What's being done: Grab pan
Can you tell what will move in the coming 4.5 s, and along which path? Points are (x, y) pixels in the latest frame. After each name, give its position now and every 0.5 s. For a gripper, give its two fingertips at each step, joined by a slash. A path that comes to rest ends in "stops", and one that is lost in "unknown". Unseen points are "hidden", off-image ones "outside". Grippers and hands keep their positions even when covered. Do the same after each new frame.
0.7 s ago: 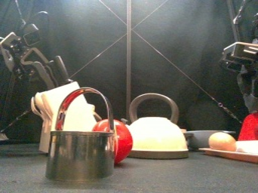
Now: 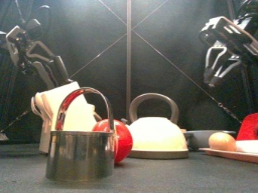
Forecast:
green pan with wooden handle: (85, 109) (85, 109) (85, 109) (85, 109) (85, 109) (86, 109) (89, 109) (94, 109) (96, 107) (96, 106)
left gripper: (62, 77)/(55, 79) (70, 85)/(61, 87) (78, 94)/(68, 95) (84, 103)/(72, 103) (86, 111)/(74, 111) (86, 113)/(77, 113) (84, 112)/(82, 111) (88, 111)/(87, 109) (93, 109)/(92, 107) (95, 108)/(94, 106)
right gripper: (206, 84)/(212, 87) (190, 87)/(194, 89) (173, 90)/(176, 92) (164, 92)/(166, 94) (165, 94)/(167, 96) (165, 95)/(167, 96) (166, 96)/(168, 97) (167, 97)/(169, 98) stops

